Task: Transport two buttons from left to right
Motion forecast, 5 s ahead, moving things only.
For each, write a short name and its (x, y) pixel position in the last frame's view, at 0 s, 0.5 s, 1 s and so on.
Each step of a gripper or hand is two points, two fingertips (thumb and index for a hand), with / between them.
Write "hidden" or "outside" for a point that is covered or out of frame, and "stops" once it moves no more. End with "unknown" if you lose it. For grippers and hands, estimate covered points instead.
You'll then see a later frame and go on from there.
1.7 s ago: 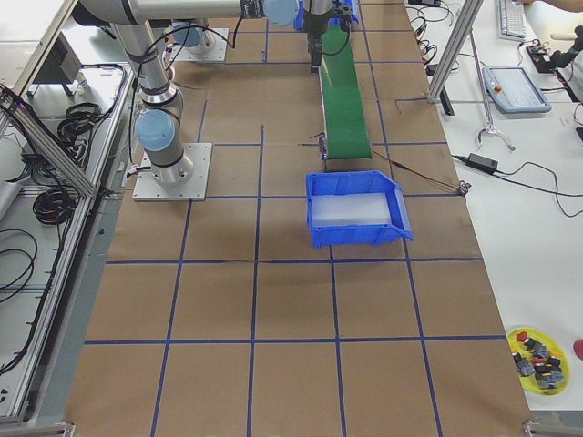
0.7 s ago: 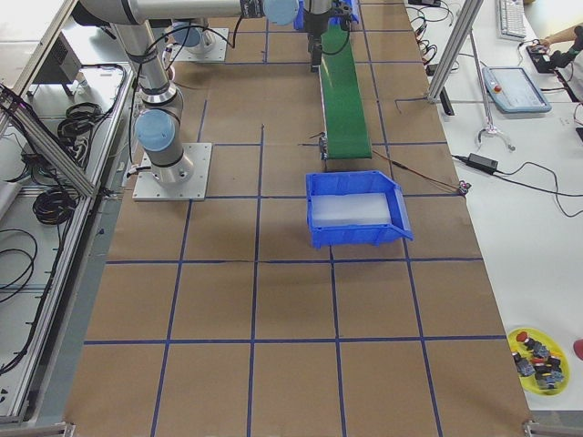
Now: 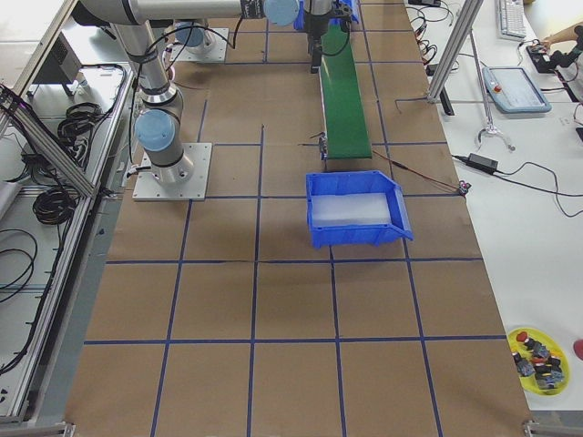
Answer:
robot's left gripper: outside outside outside outside outside (307, 2)/(307, 11) (308, 8)/(308, 17) (307, 10)/(307, 17) (307, 9)/(307, 13) outside outside

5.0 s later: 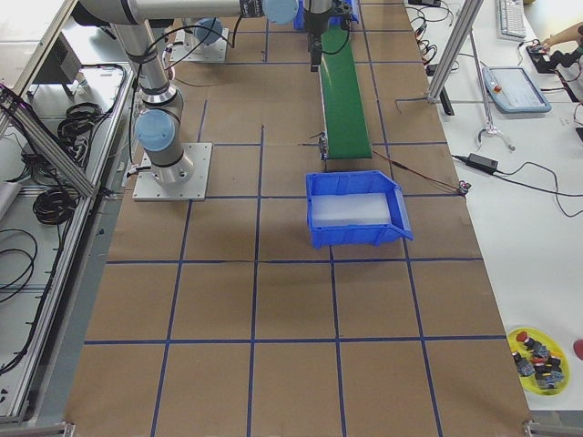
yellow-capped push button: hidden hidden hidden (334, 35) (334, 37) (335, 40) (335, 43) (335, 46) (336, 48) (336, 51) (337, 54)
robot's left gripper: outside outside (335, 18)/(337, 22) (333, 34)/(335, 39) (333, 32)/(335, 39) (335, 5)/(340, 15) outside outside outside outside (325, 2)/(326, 11)

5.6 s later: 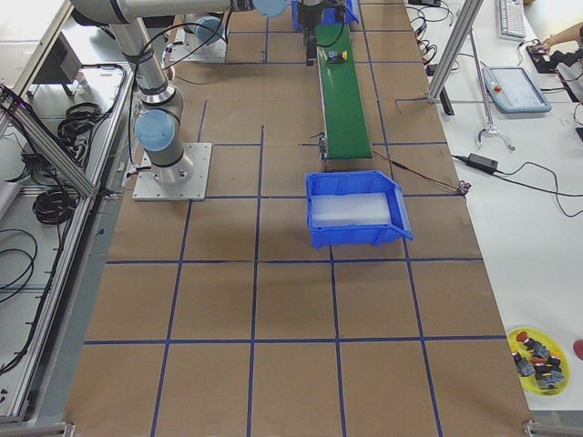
yellow-capped push button: (337, 57) (337, 60) (338, 62) (338, 64) (339, 66) (339, 69) (340, 72) (341, 76) (341, 80) (342, 83) (342, 87)
robot's left gripper: (324, 8)/(325, 18) (324, 11)/(325, 17) (327, 6)/(327, 10) outside outside outside/(337, 3) (334, 16)/(334, 21) (332, 27)/(332, 32) (333, 30)/(333, 34) (333, 29)/(333, 34) (337, 17)/(336, 28)
robot's right gripper: (307, 47)/(310, 66) (308, 47)/(311, 65) (308, 47)/(311, 66) (307, 49)/(310, 67) (307, 49)/(310, 68) (309, 50)/(311, 69) (314, 51)/(316, 70) (320, 54)/(323, 73) (332, 62)/(335, 80) (337, 71)/(340, 88) (336, 77)/(339, 95)

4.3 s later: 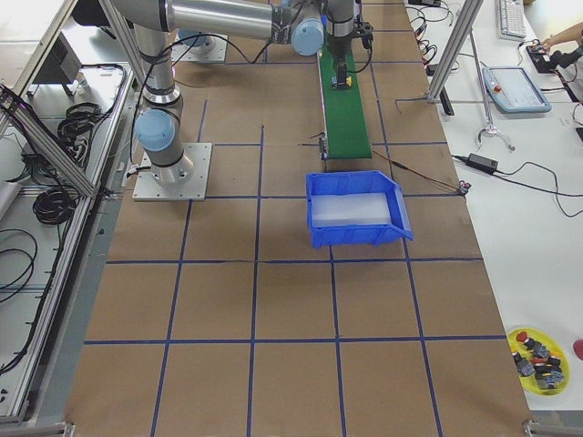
yellow-capped push button: (342, 82) (342, 85) (342, 89) (343, 93) (343, 96) (344, 101) (345, 105) (346, 108) (346, 111) (347, 114) (348, 118)
human hand: (543, 47)/(535, 46) (543, 47)/(535, 46) (543, 47)/(535, 46) (543, 48)/(535, 46) (543, 48)/(535, 46) (550, 51)/(543, 49) (555, 53)/(550, 52) stops
robot's left gripper: (333, 29)/(333, 34) (335, 21)/(335, 31) (339, 8)/(339, 19) outside/(332, 1) outside outside stops
robot's right gripper: (336, 69)/(339, 87) (336, 74)/(339, 92) (336, 82)/(339, 99) (337, 84)/(339, 101) (338, 84)/(340, 101) (339, 88)/(342, 105) (343, 96)/(346, 113) (345, 103)/(346, 120) (343, 104)/(344, 121) (340, 109)/(341, 126) (341, 116)/(341, 126)

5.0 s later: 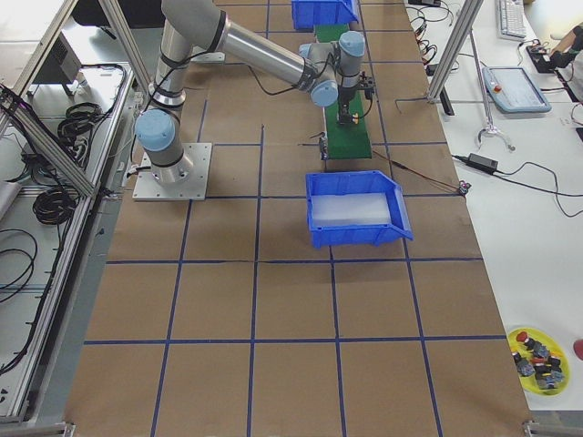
yellow-capped push button: (348, 118) (360, 123) (367, 134) (361, 166) (356, 198) (348, 204) (339, 208) (332, 212) stops
red-capped push button: hidden hidden (342, 67) (342, 70) (343, 74) (343, 78) (344, 82) (344, 86) (345, 90) (346, 94) (347, 97)
robot's right gripper: (341, 116)/(341, 126) (350, 112)/(350, 120) (362, 130)/(363, 139) (358, 178)/(361, 189) (346, 201)/(349, 211) (332, 206)/(335, 216) (325, 210)/(327, 220) (325, 202)/(329, 225) (342, 196)/(348, 218) (365, 162)/(371, 184) (362, 108)/(366, 128)

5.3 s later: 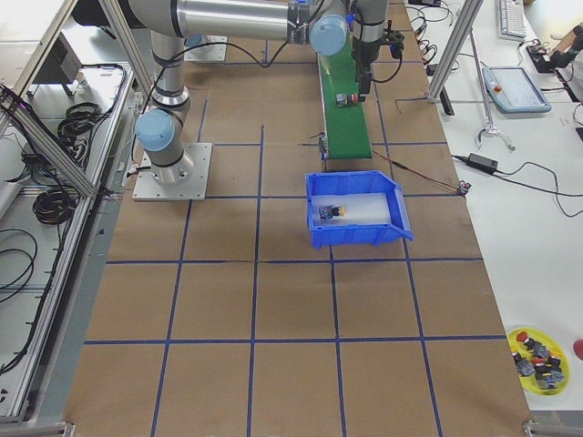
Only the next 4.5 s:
red-capped push button: (347, 99) (348, 103) (348, 107) (349, 112) (350, 115) (351, 119) (354, 118) (358, 119) (369, 152) (376, 173)
robot's right gripper: (358, 80)/(361, 98) (356, 75)/(359, 92) (356, 90)/(359, 106) (356, 102)/(358, 118) (352, 106)/(353, 122) (346, 113)/(347, 129) (346, 119)/(347, 129) (355, 115)/(356, 122) (371, 138)/(372, 146) (371, 176)/(373, 186)

